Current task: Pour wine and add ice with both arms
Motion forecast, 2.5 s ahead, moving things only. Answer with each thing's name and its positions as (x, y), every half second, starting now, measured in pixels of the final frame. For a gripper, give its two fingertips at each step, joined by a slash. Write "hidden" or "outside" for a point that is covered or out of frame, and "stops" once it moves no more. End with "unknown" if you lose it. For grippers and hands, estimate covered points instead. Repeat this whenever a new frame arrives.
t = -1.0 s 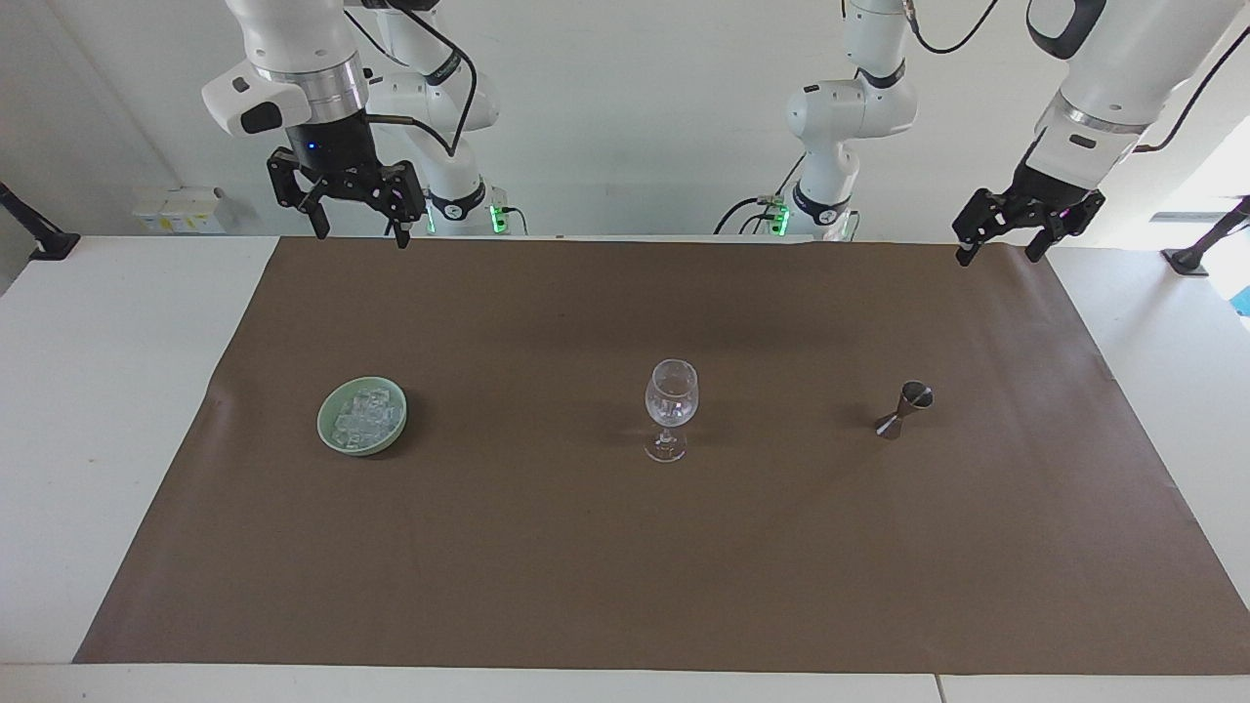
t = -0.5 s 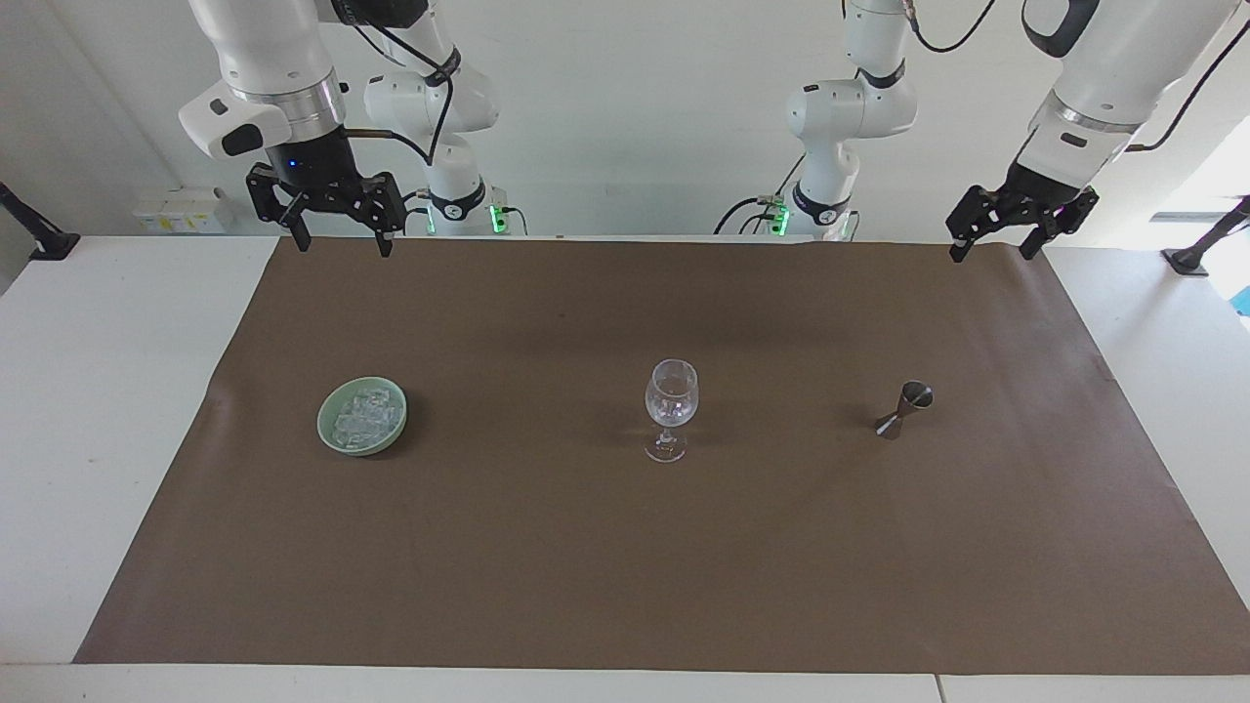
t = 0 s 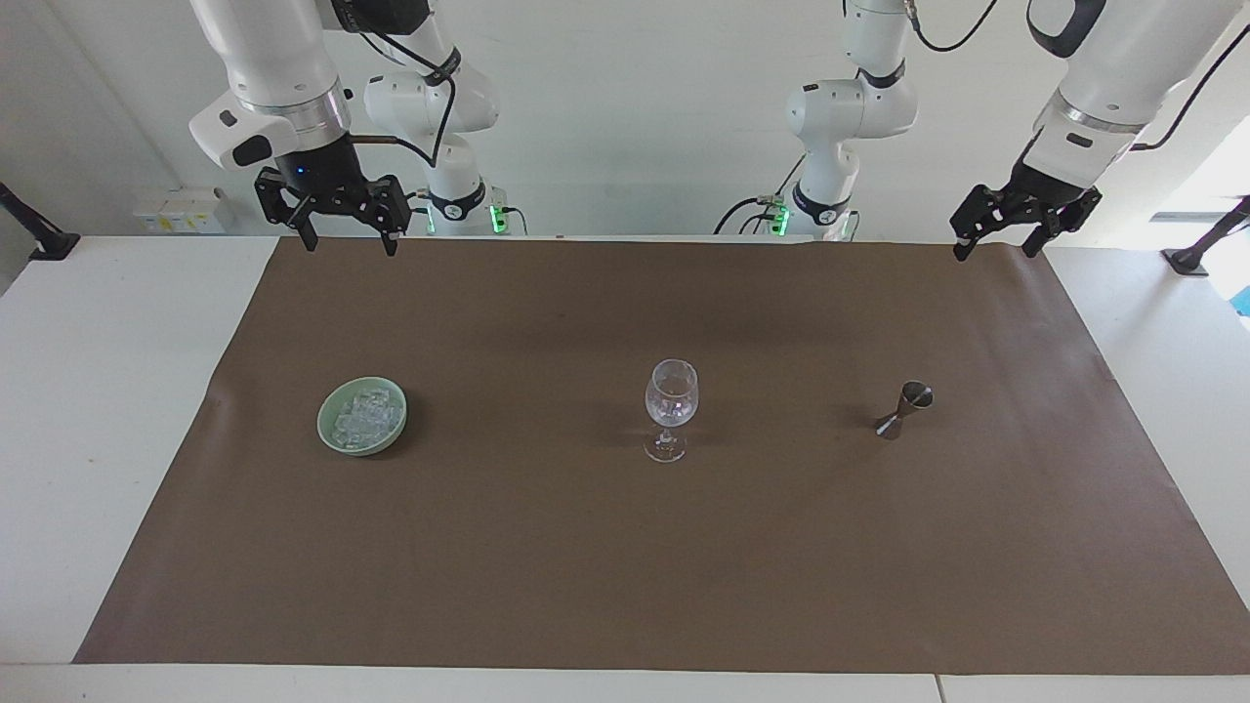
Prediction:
robot's right gripper: (317, 247)/(391, 252) (316, 248)/(390, 253) (290, 239)/(364, 246) (271, 226)/(345, 234) stops

